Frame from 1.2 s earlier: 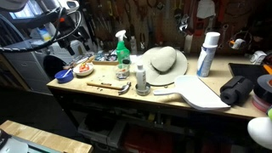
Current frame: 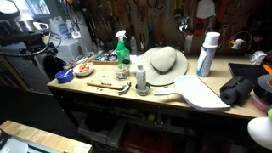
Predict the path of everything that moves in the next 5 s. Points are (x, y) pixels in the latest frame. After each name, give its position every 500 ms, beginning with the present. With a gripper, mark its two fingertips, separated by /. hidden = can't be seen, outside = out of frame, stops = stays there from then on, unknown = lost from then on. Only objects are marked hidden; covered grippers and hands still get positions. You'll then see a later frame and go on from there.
blue bowl: (64, 76) (64, 76) (64, 76) (64, 76) (64, 76) (64, 76) (64, 72) (71, 64) (91, 64) (108, 65) (105, 67)
white plastic spoon: (67, 74) (67, 74) (67, 74) (67, 74) hidden hidden hidden (76, 68) (93, 64) (109, 61) (105, 62)
gripper: (56, 62)/(39, 66) (64, 65)/(50, 67) (66, 67)/(53, 67) (69, 72)/(59, 71) (70, 78)/(64, 77) (69, 80)/(68, 80) (73, 70)/(73, 70) (76, 64)/(76, 64) (99, 59)/(99, 59) (110, 69)/(110, 68) (106, 70)/(106, 70)

